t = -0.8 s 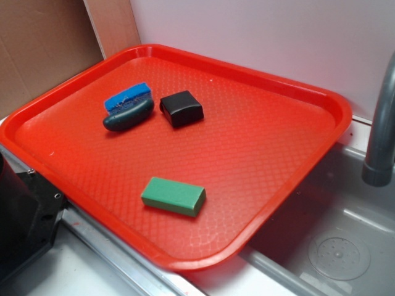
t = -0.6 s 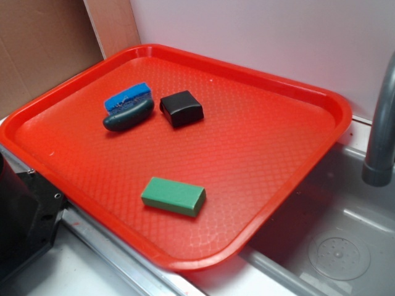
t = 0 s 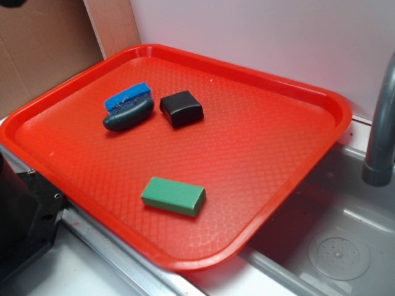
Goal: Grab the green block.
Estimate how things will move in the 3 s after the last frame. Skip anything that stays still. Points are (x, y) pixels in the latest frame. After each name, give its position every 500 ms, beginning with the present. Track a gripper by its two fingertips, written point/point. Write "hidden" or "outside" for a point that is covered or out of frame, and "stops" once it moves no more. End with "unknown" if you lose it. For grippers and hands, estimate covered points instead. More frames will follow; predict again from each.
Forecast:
green block: (173, 197) (173, 197) (173, 197) (173, 197) (173, 197) (165, 194) (160, 192)
robot's right gripper: outside (88, 8)/(67, 34) (150, 80)/(120, 117) (184, 134)/(158, 170) (189, 170)/(161, 209) (189, 176)/(170, 206) (159, 148)/(149, 177)

